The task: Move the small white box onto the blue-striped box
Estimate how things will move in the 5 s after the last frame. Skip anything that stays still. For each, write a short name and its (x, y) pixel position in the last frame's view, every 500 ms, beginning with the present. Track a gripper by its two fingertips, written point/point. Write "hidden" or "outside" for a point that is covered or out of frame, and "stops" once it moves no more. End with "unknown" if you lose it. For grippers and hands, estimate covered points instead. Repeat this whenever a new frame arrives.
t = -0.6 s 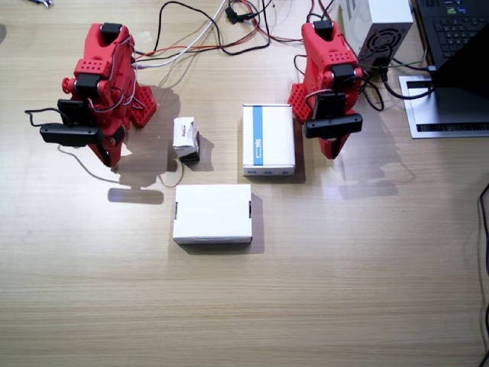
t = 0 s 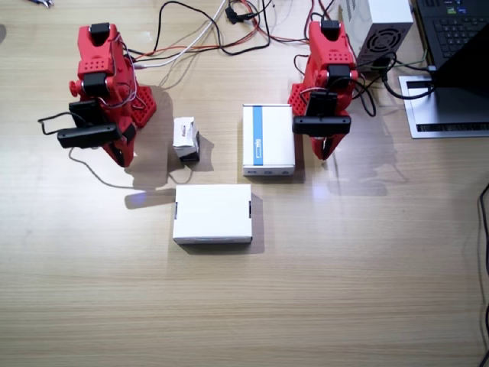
small white box: (186, 139) (186, 139) (186, 139) (186, 139) (186, 139) (191, 147) (204, 168) (216, 189) (223, 201) stops
robot's left gripper: (324, 161)/(324, 161) (324, 161)/(324, 161) (324, 161)/(324, 161) (324, 161)/(324, 161) (324, 161)/(324, 161) (324, 161)/(324, 161) (324, 161)/(324, 161) (324, 161)/(324, 161) (325, 161)/(324, 161) (323, 157)/(322, 157) (297, 148)/(271, 147)
robot's right gripper: (123, 168)/(123, 168) (139, 142)/(139, 142) (174, 129)/(199, 120) (167, 136)/(192, 130) (181, 145)/(205, 140) (178, 144)/(191, 142) (182, 139)/(197, 137) (199, 193)/(217, 192) (216, 202)/(243, 199) (167, 158)/(172, 158) (138, 177)/(138, 177)

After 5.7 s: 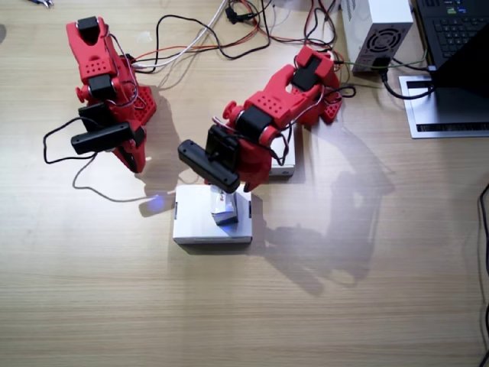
small white box: (223, 201) (224, 201) (225, 201) (236, 164) (262, 144) (279, 133) (277, 131) (274, 134) stops
robot's left gripper: (246, 195)/(213, 193) (238, 211)/(207, 208) (240, 206)/(223, 205) (249, 173)/(231, 171) (273, 144)/(255, 145) (298, 130)/(281, 133) (296, 128)/(282, 130) (282, 133)/(264, 138) (303, 137)/(274, 144) (326, 158)/(326, 158) (332, 160)/(332, 160)
robot's right gripper: (137, 174)/(137, 174) (137, 174)/(137, 174) (137, 173)/(137, 173) (137, 174)/(137, 174) (137, 174)/(137, 174) (137, 174)/(137, 174) (137, 174)/(137, 174) (137, 173)/(137, 173) (137, 173)/(137, 173) (121, 175)/(121, 175) (108, 169)/(108, 169)

